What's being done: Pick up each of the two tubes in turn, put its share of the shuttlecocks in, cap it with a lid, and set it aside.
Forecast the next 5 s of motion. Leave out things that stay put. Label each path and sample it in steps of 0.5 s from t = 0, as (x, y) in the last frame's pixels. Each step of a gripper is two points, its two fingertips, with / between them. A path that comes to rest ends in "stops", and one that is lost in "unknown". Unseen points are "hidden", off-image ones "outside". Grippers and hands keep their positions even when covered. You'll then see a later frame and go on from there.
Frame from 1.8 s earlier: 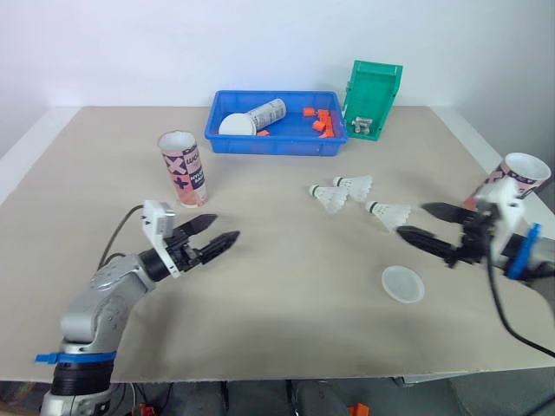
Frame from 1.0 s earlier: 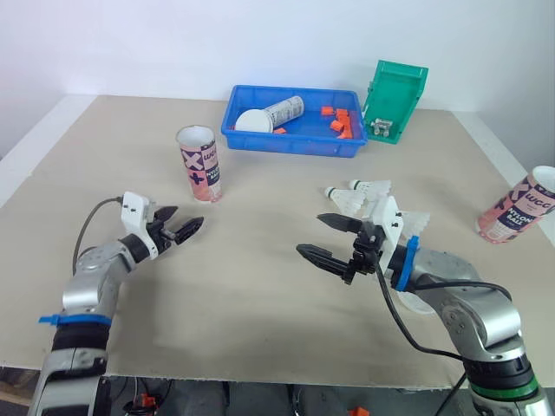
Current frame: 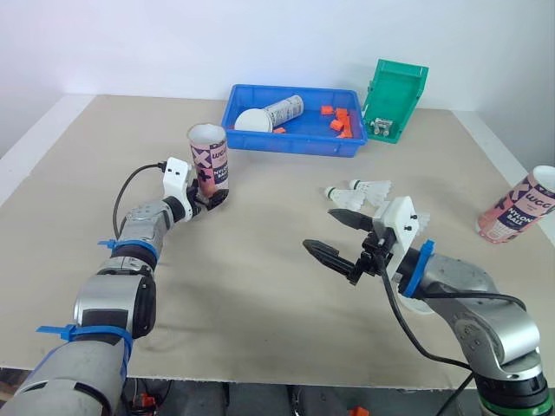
pink shuttlecock tube: (210, 161) (210, 166) (211, 171) (198, 220) (196, 232) (199, 233) (203, 231) (206, 231) stops
white shuttlecock: (345, 198) (344, 198) (343, 198) (343, 198) (332, 197) (275, 195) (222, 211) hidden hidden hidden hidden
white shuttlecock: (408, 221) (408, 221) (408, 221) (408, 221) (406, 219) hidden hidden hidden (418, 227) (419, 225) (408, 206)
white shuttlecock: (370, 190) (370, 190) (370, 190) (370, 190) (368, 190) hidden hidden hidden (382, 196) stops
translucent round lid: (418, 295) (417, 294) (416, 294) (416, 294) hidden (416, 293) (420, 296) (425, 300) (428, 302) stops
left gripper: (203, 179)/(228, 191) (205, 182)/(223, 197) (206, 184)/(218, 204) (181, 222)/(190, 251) (178, 229)/(185, 261) (181, 230)/(187, 262) (185, 227)/(191, 259) (188, 229)/(194, 260) stops
right gripper: (328, 211)/(303, 243) (345, 214)/(316, 237) (362, 217)/(330, 231) (345, 209)/(319, 216) (337, 200)/(322, 208) (278, 199)/(273, 212) (245, 210)/(246, 230) (361, 217)/(347, 235) (433, 229)/(410, 243) (434, 235)/(412, 244) (416, 214)/(399, 221)

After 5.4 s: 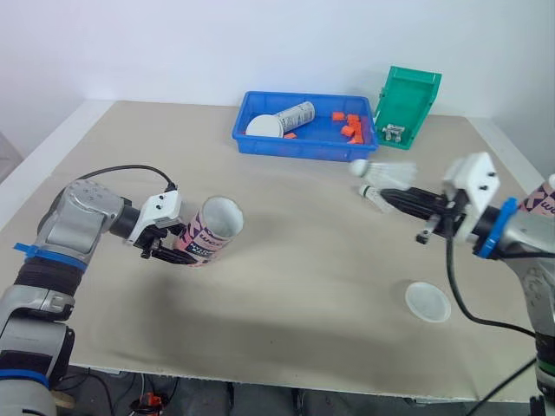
white shuttlecock: (384, 173) (244, 207) (226, 219) (216, 226) (216, 226) (216, 226) (216, 226) hidden hidden hidden hidden
white shuttlecock: (382, 196) hidden hidden hidden (384, 197) (384, 195) (354, 173) (291, 179) (233, 208) (227, 218) hidden
right gripper: (387, 188)/(380, 192) (259, 211)/(255, 222) (287, 199)/(283, 221) (325, 194)/(318, 218) (378, 197)/(362, 211) (390, 195)/(376, 203) (355, 177)/(345, 183) (295, 183)/(287, 194) (232, 200)/(234, 229) (230, 194)/(240, 227) (224, 212)/(228, 226)

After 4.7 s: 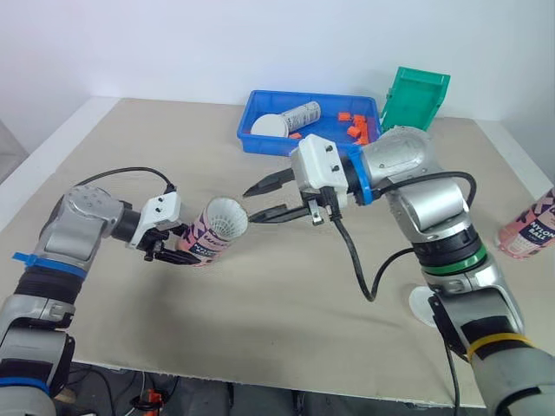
pink shuttlecock tube: (212, 231) (212, 231) (213, 230) (244, 227) (276, 237) (282, 239) stops
white shuttlecock: (225, 221) hidden hidden (249, 212) (278, 221) (284, 223) (284, 223) (285, 220) hidden hidden hidden
translucent round lid: (431, 306) hidden hidden (435, 311) (431, 305) (424, 300) (417, 295) (325, 227) (292, 213) (289, 215) (293, 220)
left gripper: (194, 231)/(202, 262) (195, 230)/(203, 261) (198, 230)/(205, 260) (232, 231)/(240, 260) (266, 246)/(276, 271) (274, 248)/(283, 272) (275, 247)/(284, 271) (274, 246)/(283, 271) (270, 245)/(277, 272) stops
right gripper: (242, 196)/(247, 219) (212, 223)/(216, 231) (219, 223)/(224, 230) (308, 219)/(311, 228) (395, 254)/(402, 279) (410, 265)/(415, 285) (407, 271)/(407, 280) (312, 201)/(314, 208) (277, 191)/(279, 198) (272, 196)/(275, 202) (274, 202)/(277, 208)

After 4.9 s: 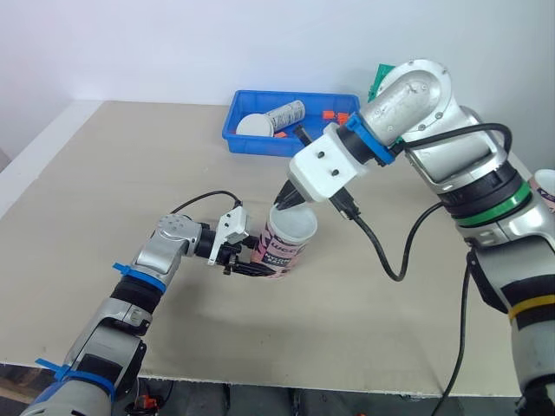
pink shuttlecock tube: (284, 240) (284, 239) (285, 238) (278, 236) (275, 235) (273, 235) (269, 236) (265, 237) (266, 238) stops
translucent round lid: (293, 220) (293, 218) (295, 218) (284, 213) (279, 211) (276, 211) (271, 212) (265, 213) (267, 214) stops
left gripper: (271, 246)/(277, 272) (271, 246)/(277, 272) (271, 246)/(277, 271) (268, 246)/(275, 270) (266, 245)/(274, 269) (264, 245)/(272, 269) (263, 245)/(271, 270) (261, 246)/(270, 271) (252, 245)/(257, 275) (242, 243)/(244, 278) (226, 231)/(229, 269)
right gripper: (274, 203)/(277, 209) (273, 200)/(277, 206) (275, 200)/(279, 205) (256, 182)/(272, 205) (263, 186)/(273, 202) (268, 199)/(272, 205) (261, 209)/(265, 214) (253, 218)/(258, 224) (277, 219)/(279, 239) (301, 220)/(300, 255) (301, 225)/(296, 268)

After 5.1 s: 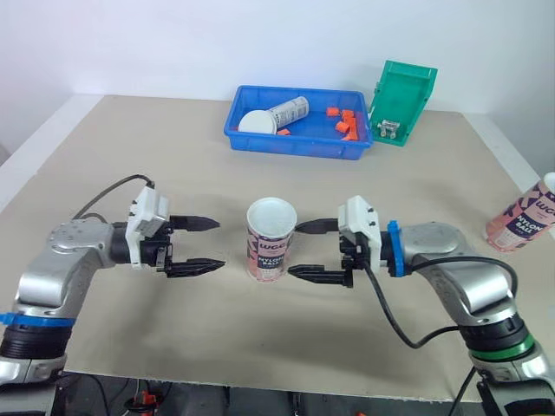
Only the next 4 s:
pink shuttlecock tube: (270, 239) (256, 241) (255, 244) (262, 242) (287, 220) (413, 188) (468, 198) (467, 204) (467, 204)
translucent round lid: (271, 217) (252, 219) (251, 226) (263, 220) (294, 195) (431, 161) (493, 171) (494, 176) (494, 178)
left gripper: (220, 225)/(225, 263) (212, 225)/(220, 263) (217, 224)/(225, 263) (218, 225)/(226, 263) (231, 216)/(239, 255) (272, 189)/(284, 227) (294, 184)/(307, 219) (291, 186)/(305, 219) (276, 193)/(290, 224)
right gripper: (293, 228)/(287, 270) (268, 235)/(263, 274) (265, 235)/(259, 274) (265, 232)/(254, 271) (288, 216)/(269, 244) (416, 187)/(385, 200) (471, 194)/(437, 206) (464, 212)/(431, 224) (452, 244)/(422, 256)

